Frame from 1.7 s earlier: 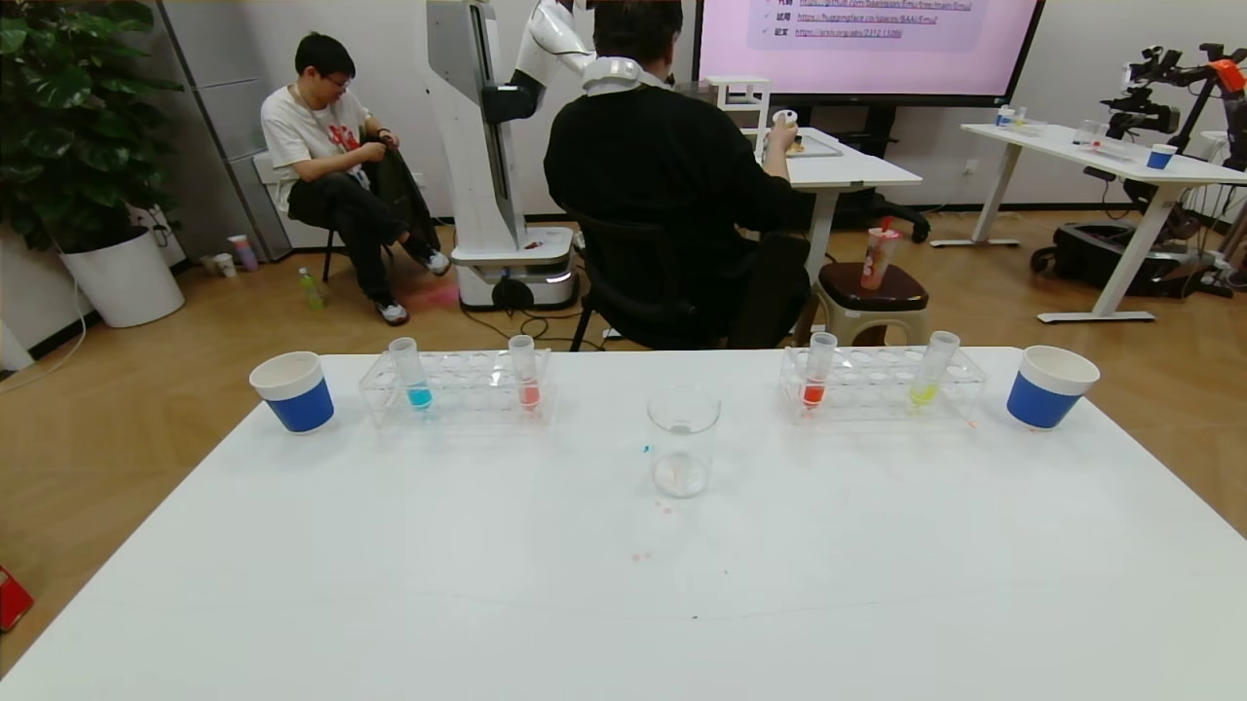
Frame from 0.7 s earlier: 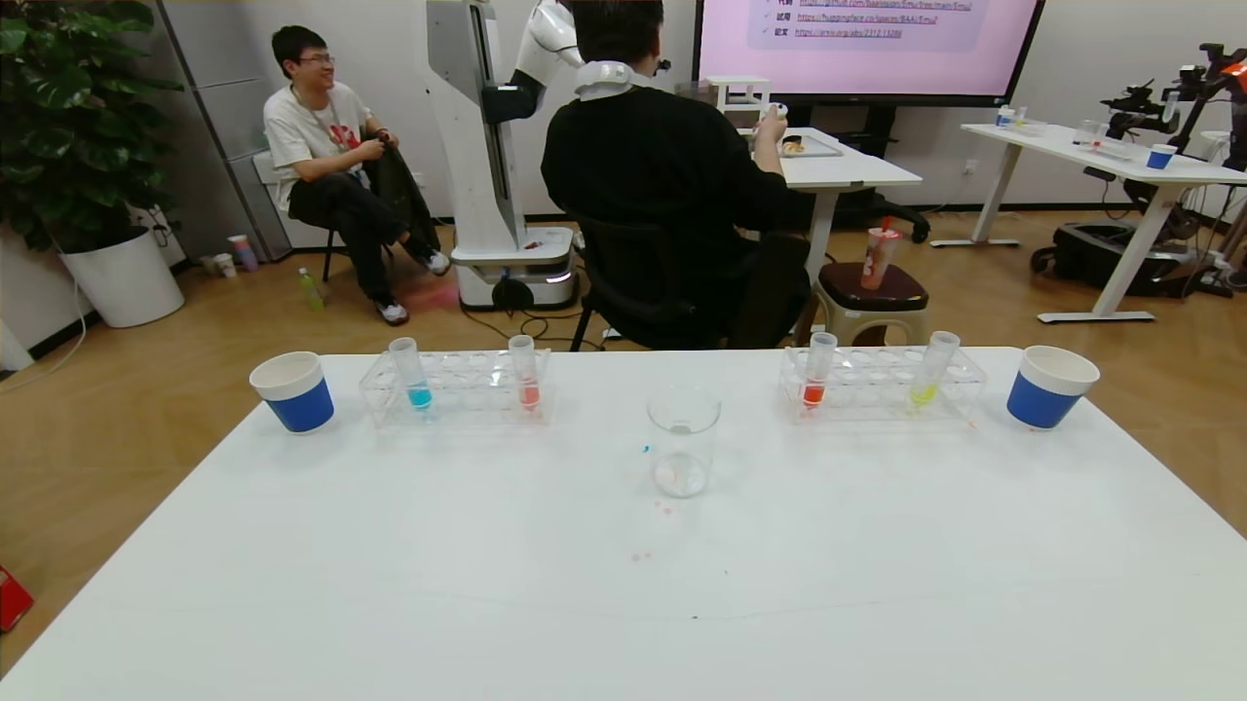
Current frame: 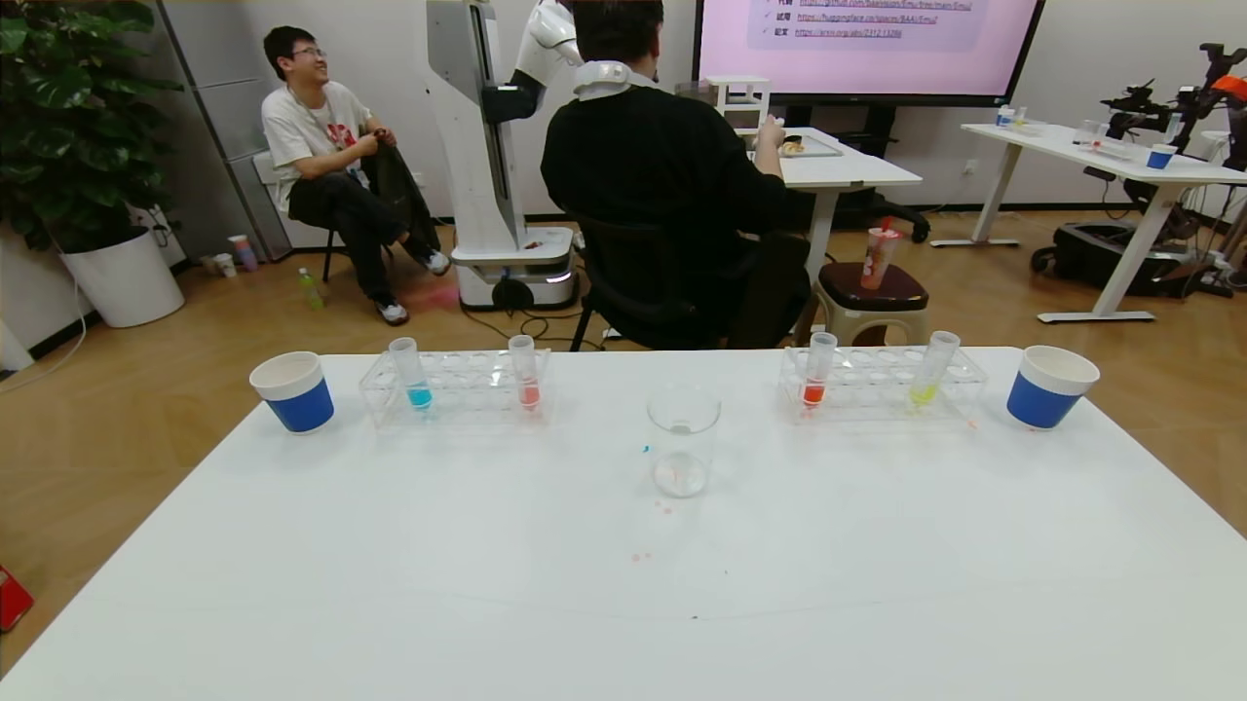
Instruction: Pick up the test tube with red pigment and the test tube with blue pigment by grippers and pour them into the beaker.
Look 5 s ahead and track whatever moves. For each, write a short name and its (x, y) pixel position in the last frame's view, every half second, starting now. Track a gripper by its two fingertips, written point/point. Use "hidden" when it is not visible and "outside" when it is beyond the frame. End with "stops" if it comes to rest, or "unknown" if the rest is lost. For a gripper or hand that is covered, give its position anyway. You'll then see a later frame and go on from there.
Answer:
test tube with red pigment: (818, 372) (818, 372) (818, 372) (818, 372) (818, 372) (818, 372) (818, 372) (819, 371) (820, 369) (829, 345) (844, 310)
robot's right gripper: outside outside outside (1066, 285)/(1182, 280) (893, 291)/(989, 288) (804, 325)/(885, 321) (779, 332)/(852, 329) (787, 335)/(836, 333) (799, 328)/(819, 327) (816, 303)/(837, 303) (833, 262)/(855, 262)

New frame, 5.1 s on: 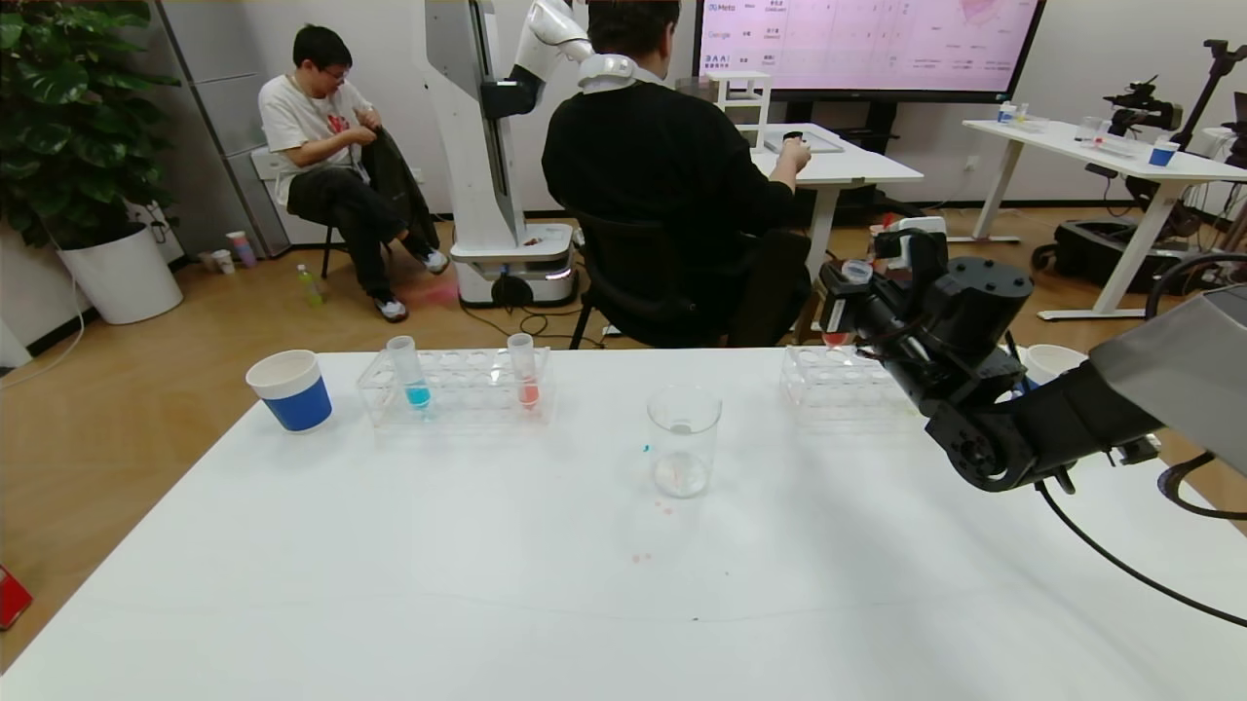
test tube with red pigment: (846, 306) (794, 304) (764, 314) (735, 325) (715, 332) (709, 329) (707, 324) (704, 324) (701, 321) stops
robot's right gripper: (831, 260)/(853, 260) (776, 259)/(795, 254) (732, 273)/(749, 258) (696, 310)/(711, 290) (672, 320)/(684, 297) (665, 317)/(676, 293) (670, 315)/(678, 292) (667, 322)/(673, 300) (664, 323)/(668, 302) (662, 328)/(666, 309) (660, 335)/(662, 318)

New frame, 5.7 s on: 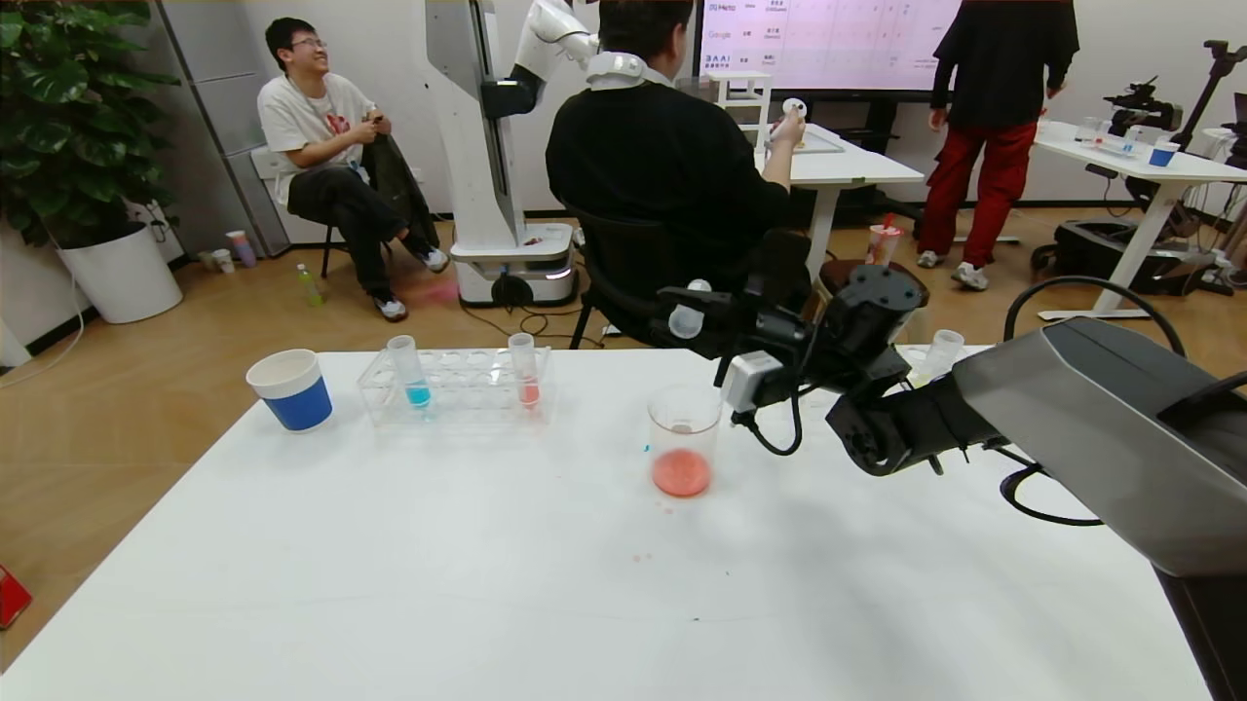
test tube with red pigment: (692, 310) (744, 294) (797, 278) (928, 254) (1079, 267) (1069, 302) (1058, 337) (1054, 352) (1050, 366) (1046, 380) (1046, 380)
robot's right gripper: (656, 312)/(662, 289) (719, 203)/(741, 189) (775, 229)/(798, 224) (931, 200)/(955, 199) (1063, 217)/(1089, 218) (1064, 264)/(1088, 264) (1048, 297)/(1072, 297) (1051, 316)/(1074, 318) (1047, 317)/(1082, 320) (1018, 309)/(1103, 315) (947, 244)/(1030, 246)

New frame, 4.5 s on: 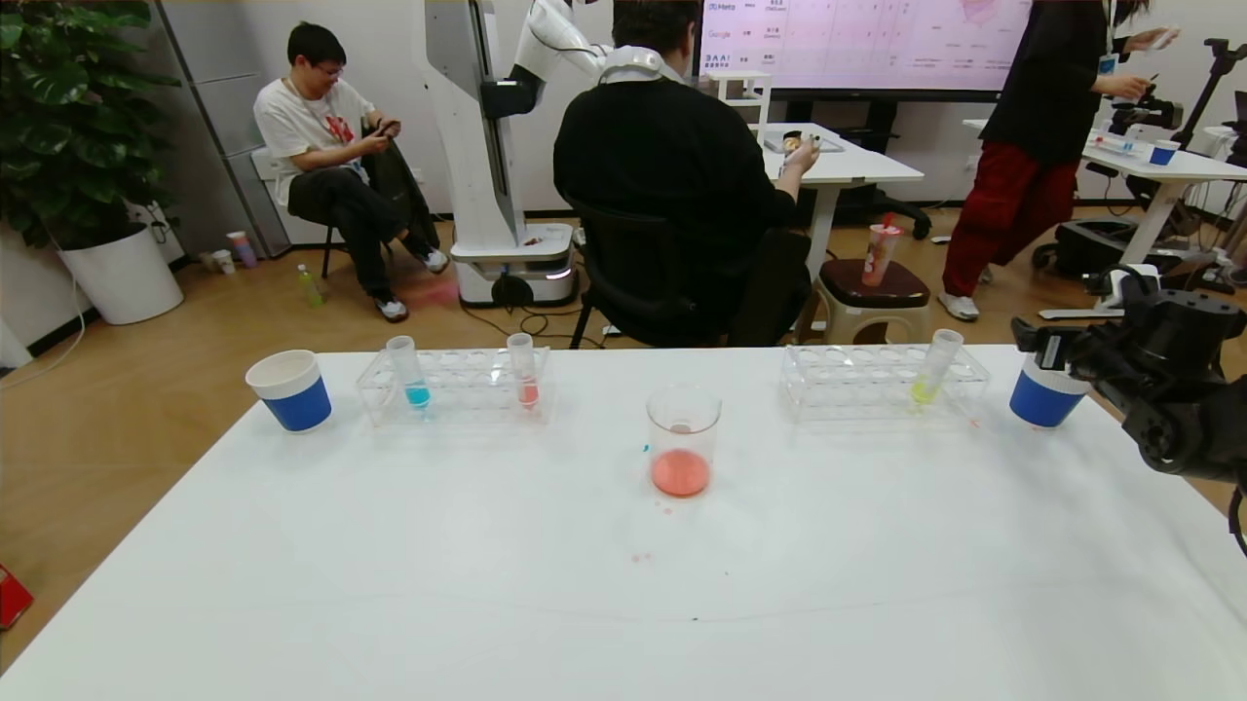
robot's left gripper: outside outside outside outside outside outside outside outside outside outside outside/(73, 500)
robot's right gripper: (1020, 311)/(1105, 317) (952, 246)/(1035, 248) (993, 185)/(1092, 187) outside outside outside outside outside stops

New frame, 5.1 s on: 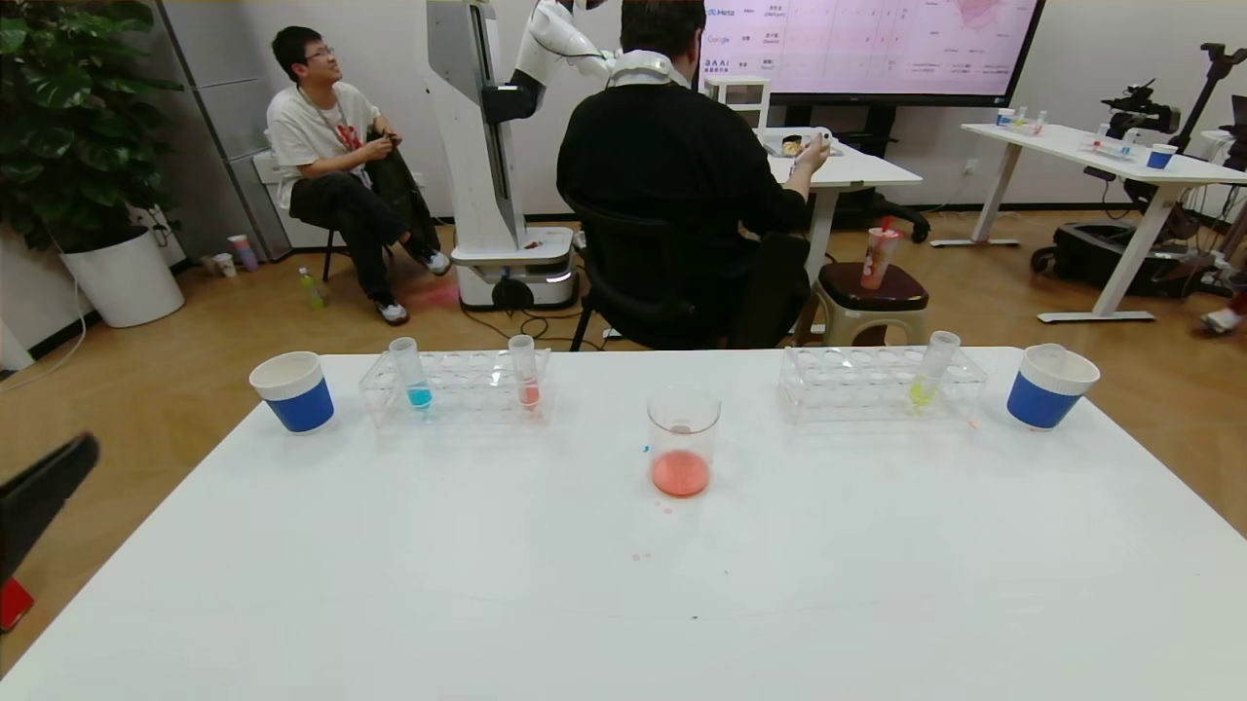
test tube with blue pigment: (411, 376) (411, 376) (411, 376) (411, 376) (411, 376) (411, 376) (411, 376) (408, 373) (402, 352) (393, 322) (470, 288)
robot's left gripper: outside/(139, 423) (197, 348)/(314, 350) (271, 367)/(369, 369) (317, 366)/(404, 367) (343, 370)/(422, 369) (367, 350)/(441, 349) (368, 347)/(441, 346) (396, 347)/(417, 347) (391, 330)/(411, 330) (385, 291)/(406, 292) (484, 243)/(506, 248)

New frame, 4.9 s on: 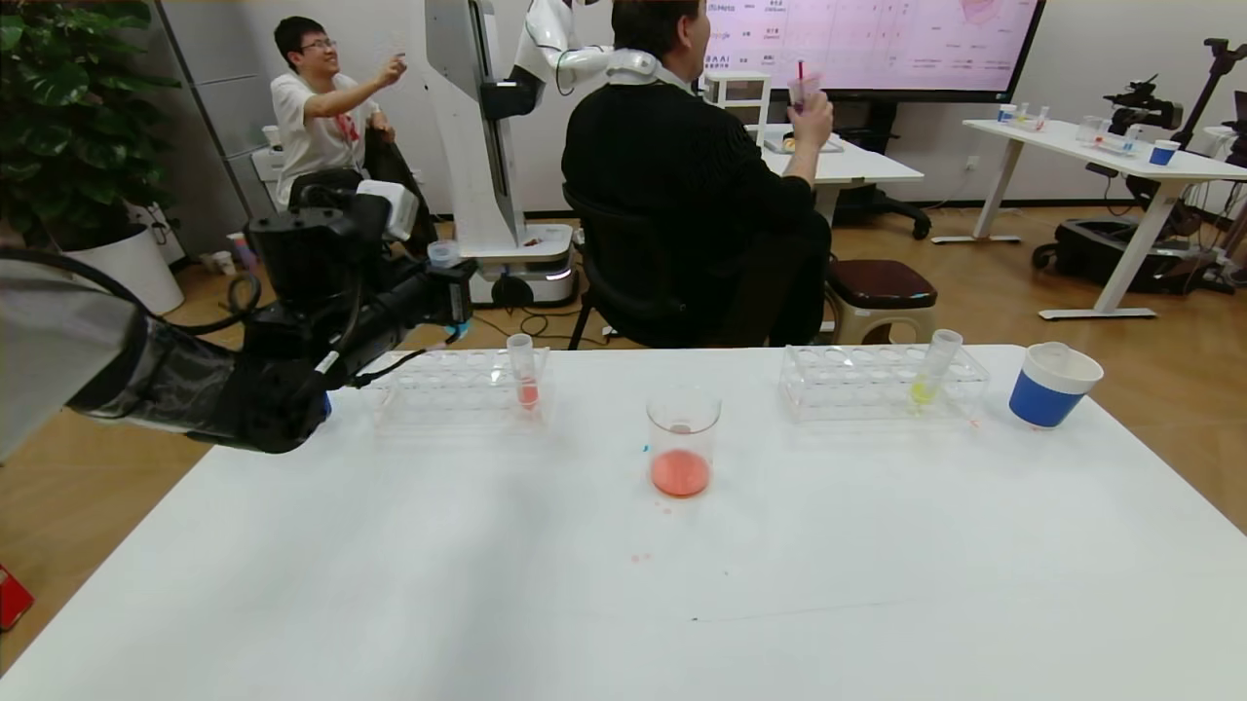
test tube with blue pigment: (450, 290) (593, 275) (633, 286) (658, 312) (657, 321) (658, 327) (659, 332) (661, 336) (661, 330) (662, 323) (629, 263)
robot's left gripper: (464, 253)/(486, 257) (616, 237)/(637, 249) (662, 248)/(680, 270) (692, 286)/(700, 311) (691, 305)/(695, 329) (694, 322)/(696, 344) (697, 327)/(697, 347) (697, 333)/(696, 351) (701, 338)/(699, 356) (700, 333)/(699, 351) (625, 208)/(644, 223)

